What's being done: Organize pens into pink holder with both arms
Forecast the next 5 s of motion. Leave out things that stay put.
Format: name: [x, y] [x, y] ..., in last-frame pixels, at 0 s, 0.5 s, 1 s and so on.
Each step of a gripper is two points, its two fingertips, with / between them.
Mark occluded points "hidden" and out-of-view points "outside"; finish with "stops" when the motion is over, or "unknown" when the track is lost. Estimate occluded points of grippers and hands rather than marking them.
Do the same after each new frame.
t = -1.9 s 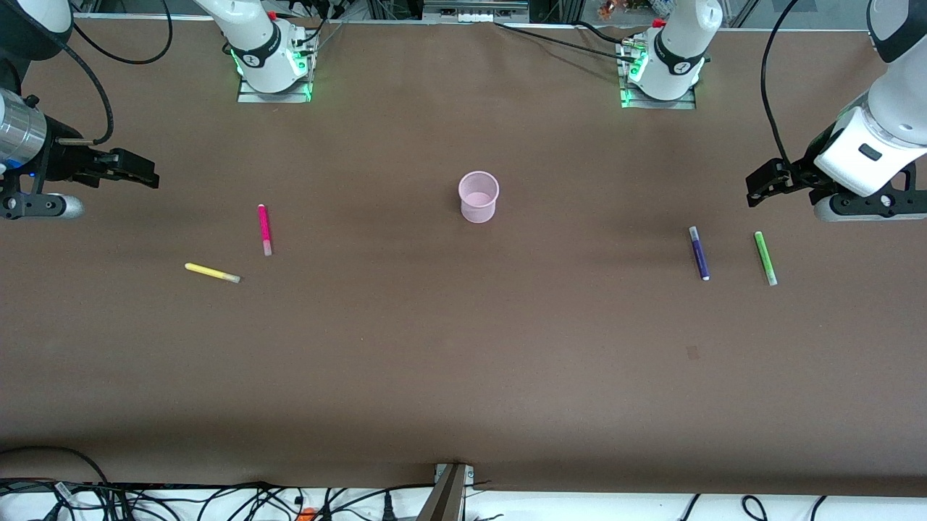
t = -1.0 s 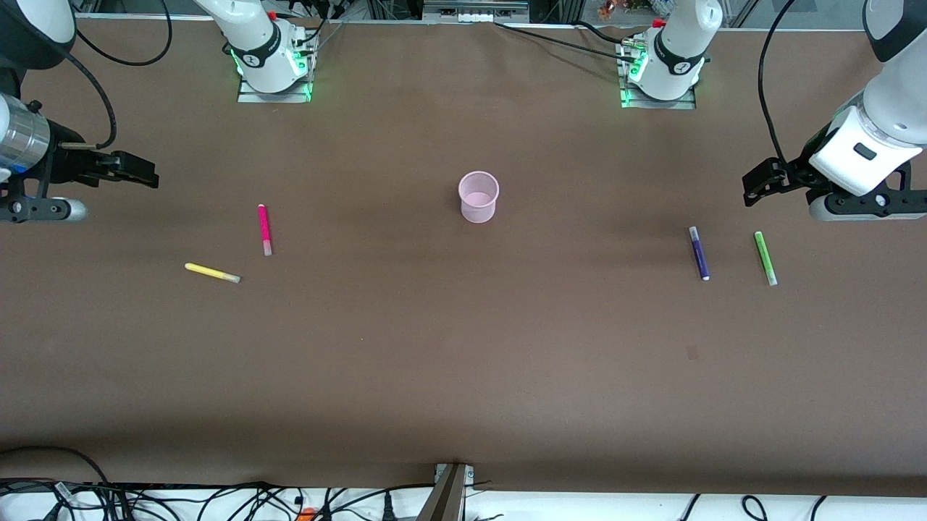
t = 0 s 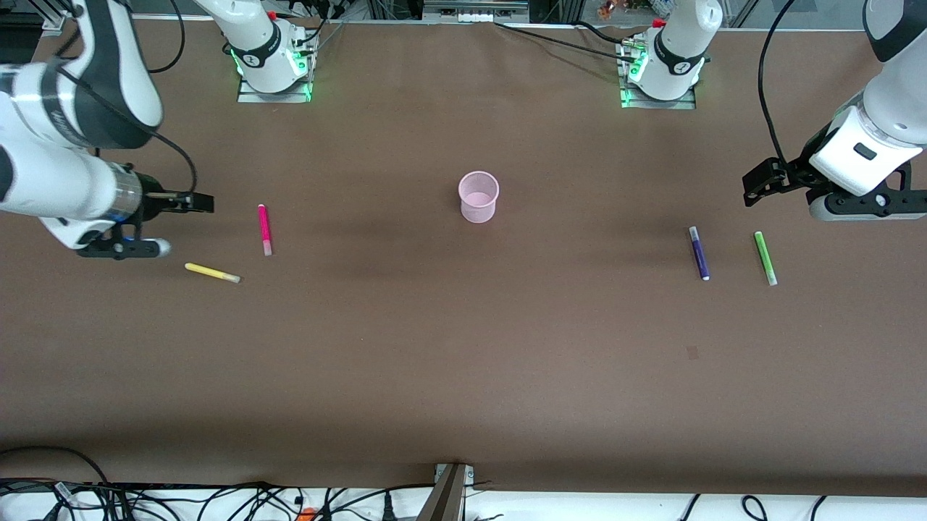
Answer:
pink pen: [265, 230] [265, 230] [265, 230] [265, 230] [265, 230] [265, 230] [265, 230] [261, 233] [266, 236] [299, 232] [378, 211]
robot's left gripper: [748, 199]/[806, 199] [748, 199]/[806, 199] [748, 199]/[806, 199] [748, 199]/[806, 199] [748, 206]/[804, 204] [736, 234]/[786, 230] [719, 266]/[764, 262] [710, 273]/[749, 270] [710, 280]/[748, 277] [705, 279]/[742, 276] [694, 272]/[729, 266]
robot's right gripper: [165, 207]/[212, 208] [206, 208]/[247, 208] [229, 212]/[267, 208] [244, 217]/[272, 211] [248, 223]/[275, 216] [246, 224]/[265, 218] [249, 223]/[268, 217] [255, 222]/[261, 221] [255, 224]/[262, 222] [284, 223]/[291, 219] [355, 200]/[362, 196]

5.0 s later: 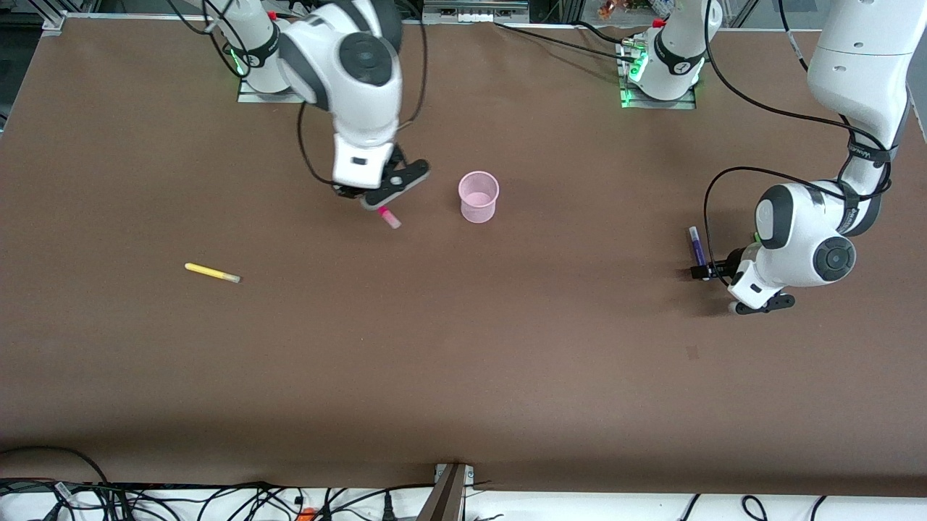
pink pen: [381, 210] [429, 204] [449, 186] [455, 176] [451, 165] [453, 163] [461, 171] [463, 178] [463, 178] [473, 193] [475, 195]
robot's left gripper: [694, 272]/[729, 266] [693, 268]/[716, 264] [696, 266]/[708, 263] [698, 263]/[704, 262] [707, 267]/[714, 266] stops
robot's right gripper: [358, 200]/[365, 196] [412, 193]/[417, 190] [434, 180]/[438, 177] [436, 177]/[439, 173] [437, 160]/[439, 155] [436, 159]/[437, 154] [445, 169]/[446, 165] [450, 177]/[451, 172] [449, 178]/[450, 173] [451, 180]/[453, 164] [433, 179]/[443, 151]

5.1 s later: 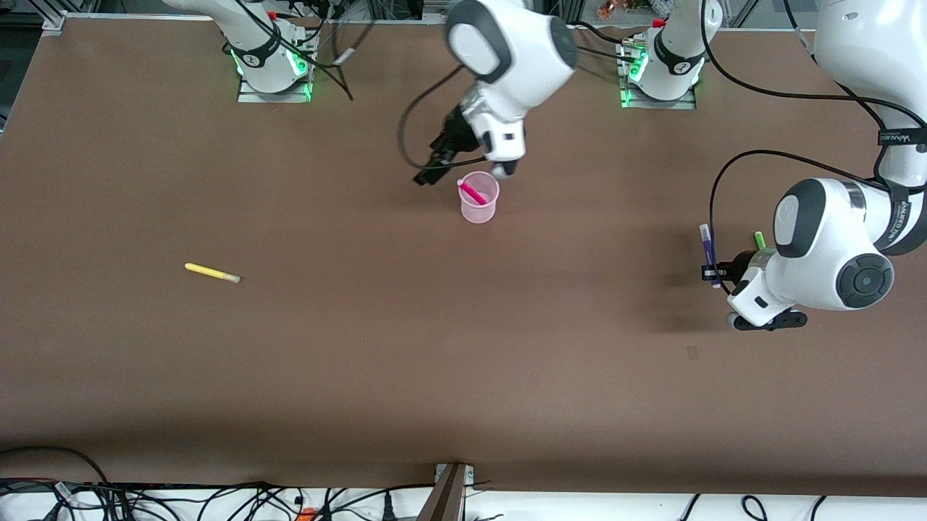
blue pen: [710, 256] [643, 245] [575, 234] [519, 232] [492, 234] [477, 212] [473, 196] stops
robot's left gripper: [707, 268]/[715, 268] [676, 263]/[685, 264] [574, 227]/[582, 231] [507, 230]/[511, 238] [479, 230]/[481, 238] [466, 204]/[468, 212] [451, 184]/[454, 191] [457, 186]/[460, 193] [459, 190]/[462, 198] [458, 182]/[471, 212] [490, 202]/[511, 239]
robot's right gripper: [416, 181]/[432, 151] [243, 213]/[291, 183] [132, 247]/[186, 230] [131, 237]/[181, 229] [133, 235]/[183, 232] [122, 230]/[171, 230] [90, 210]/[145, 210] [91, 196]/[147, 195] [97, 198]/[153, 196] stops

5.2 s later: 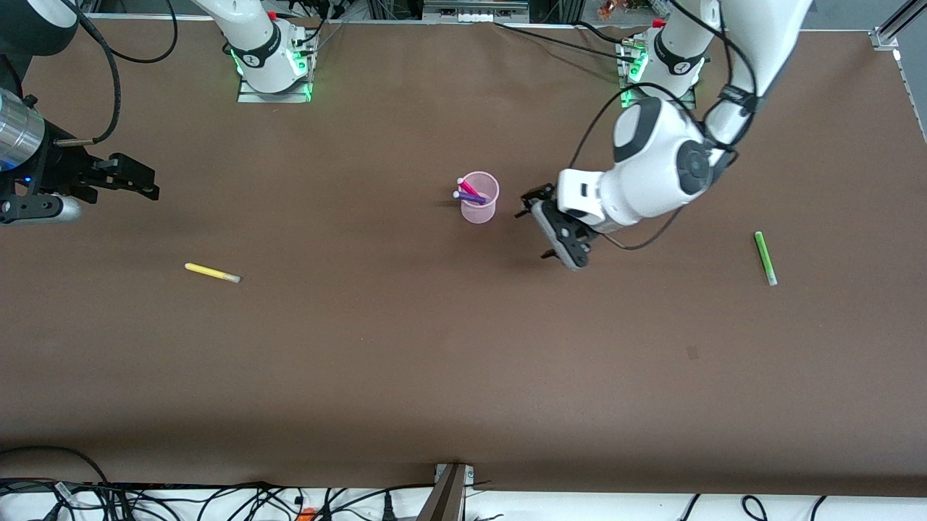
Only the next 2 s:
robot's left gripper: [522, 217]/[546, 255] [566, 218]/[598, 258] [659, 222]/[702, 254] [743, 194]/[802, 214] [778, 189]/[837, 194]

